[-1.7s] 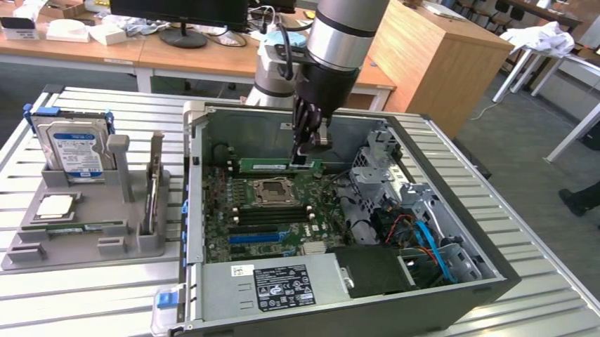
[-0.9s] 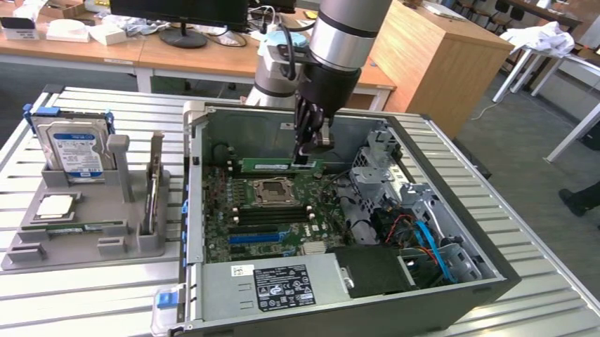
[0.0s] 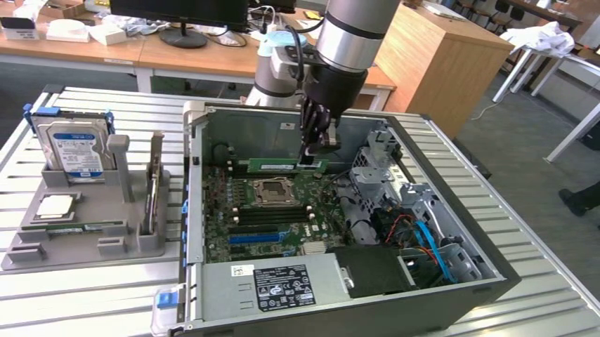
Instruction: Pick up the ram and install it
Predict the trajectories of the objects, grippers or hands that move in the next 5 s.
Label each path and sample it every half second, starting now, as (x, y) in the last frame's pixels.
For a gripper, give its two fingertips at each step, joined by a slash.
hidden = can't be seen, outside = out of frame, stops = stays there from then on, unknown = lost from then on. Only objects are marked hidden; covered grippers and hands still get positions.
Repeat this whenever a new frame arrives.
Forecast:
green RAM stick: (288, 166) (288, 166) (288, 166) (287, 167) (287, 168) (286, 170) (286, 173) (285, 175) (285, 178) stops
gripper: (303, 163)/(304, 163) (303, 163)/(304, 163) (303, 163)/(304, 163) (303, 163)/(303, 164) (303, 165)/(303, 165) (302, 167)/(302, 168) (301, 170)/(301, 171) (300, 173)/(301, 173) (300, 175)/(300, 176) stops

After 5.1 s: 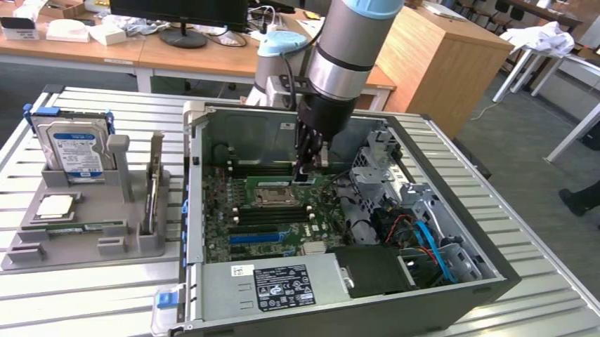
green RAM stick: (283, 183) (283, 184) (282, 186) (282, 187) (281, 189) (281, 191) (281, 193) (280, 194) stops
gripper: (298, 180)/(298, 180) (298, 182)/(298, 182) (297, 184)/(297, 184) (297, 185)/(297, 186) (296, 186)/(297, 187) (296, 189)/(296, 189) (295, 190)/(295, 191) (295, 192)/(295, 192) stops

